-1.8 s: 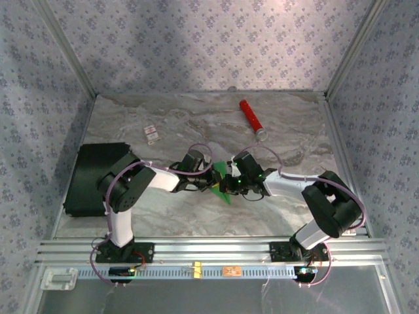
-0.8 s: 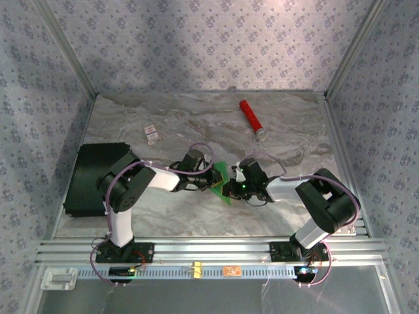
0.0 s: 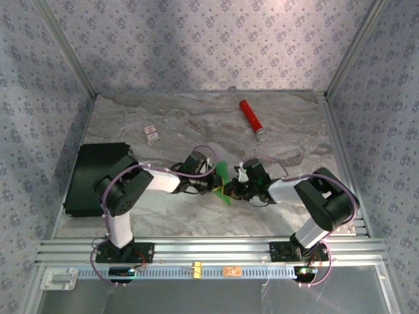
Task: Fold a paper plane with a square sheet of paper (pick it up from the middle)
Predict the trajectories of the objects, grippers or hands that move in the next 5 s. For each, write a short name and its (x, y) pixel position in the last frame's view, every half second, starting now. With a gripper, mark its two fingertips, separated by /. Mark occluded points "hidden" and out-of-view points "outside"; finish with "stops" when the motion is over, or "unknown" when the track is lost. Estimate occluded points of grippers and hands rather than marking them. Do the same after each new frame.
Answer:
robot's left gripper: (223, 185)/(223, 185) (222, 186)/(222, 186) (223, 186)/(223, 185) (221, 182)/(221, 181) (220, 176)/(220, 175) (218, 170)/(218, 169) (215, 163)/(216, 163) (210, 157)/(212, 156) (209, 153)/(211, 152) (221, 176)/(223, 175) (221, 176)/(222, 175)

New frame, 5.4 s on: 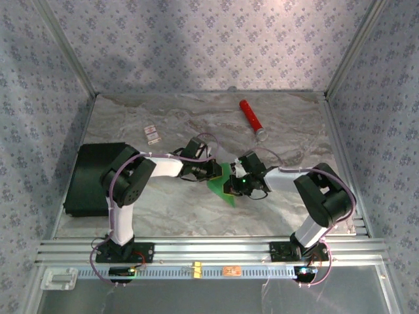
robot's right gripper: (223, 192)/(224, 192) (228, 199)/(228, 199) (232, 205)/(233, 206) (229, 200)/(230, 200) (228, 202)/(228, 202) (227, 197)/(228, 197) (230, 201)/(230, 201) (229, 197)/(229, 197) (234, 206)/(235, 206) stops

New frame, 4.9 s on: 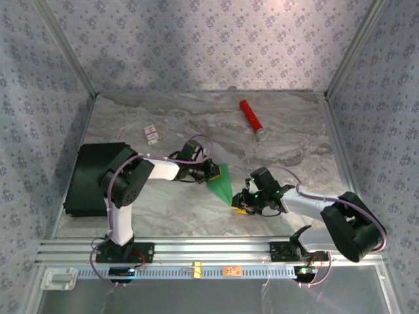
green folded paper: (220, 181) (219, 181) (222, 180) (225, 179) (239, 171) (247, 168) (246, 171) (238, 177) (233, 181) (231, 181) (229, 181)
robot's left gripper: (219, 175)/(220, 175) (219, 175)/(220, 174) (219, 175)/(220, 174) (214, 174)/(221, 169) (203, 170)/(212, 166) (193, 170)/(201, 165) (184, 168)/(192, 162) (177, 170)/(186, 164) (182, 172)/(190, 167) (189, 176)/(195, 173) (195, 175)/(199, 172)
robot's right gripper: (231, 206)/(235, 209) (229, 202)/(233, 204) (230, 200)/(232, 201) (234, 198)/(235, 198) (247, 190)/(247, 190) (260, 184)/(260, 184) (256, 190)/(256, 190) (226, 197)/(234, 193) (233, 191)/(236, 191) (230, 193)/(232, 194) (221, 189)/(223, 192)

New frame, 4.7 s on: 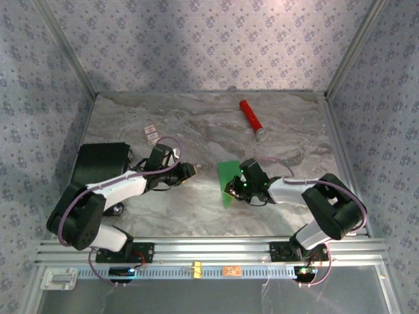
robot's left gripper: (191, 176)/(196, 173) (201, 174)/(205, 171) (223, 171)/(225, 170) (219, 178)/(221, 177) (219, 178)/(221, 177) (219, 178)/(221, 177) (219, 178)/(221, 177) (219, 178)/(221, 177) (218, 177)/(221, 174) (220, 178)/(221, 177) (220, 179)/(220, 178)
robot's right gripper: (226, 191)/(227, 193) (227, 183)/(229, 186) (241, 183)/(243, 185) (239, 183)/(244, 188) (235, 182)/(239, 186) (232, 176)/(236, 179) (232, 174)/(236, 177) (232, 174)/(234, 175) (236, 181)/(237, 182) (234, 182)/(236, 184) (231, 179)/(234, 181)

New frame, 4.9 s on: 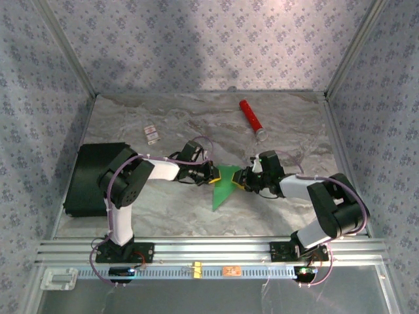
robot's left gripper: (220, 179)/(220, 178) (220, 179)/(220, 178) (220, 179)/(220, 178) (218, 178)/(222, 175) (223, 185)/(232, 186) (218, 192)/(227, 198) (219, 191)/(225, 195) stops

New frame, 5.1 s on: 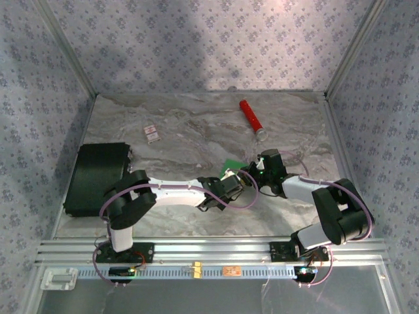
robot's left gripper: (218, 191)/(223, 195) (219, 192)/(223, 195) (219, 192)/(222, 194) (221, 193)/(221, 193) (220, 193)/(220, 194) (221, 194)/(222, 194) (223, 195)/(224, 196) stops
robot's right gripper: (236, 175)/(237, 175) (237, 175)/(237, 175) (237, 175)/(237, 175) (236, 174)/(238, 176) (243, 172)/(249, 178) (243, 176)/(247, 179) (233, 182)/(235, 183) (228, 181)/(229, 181) stops

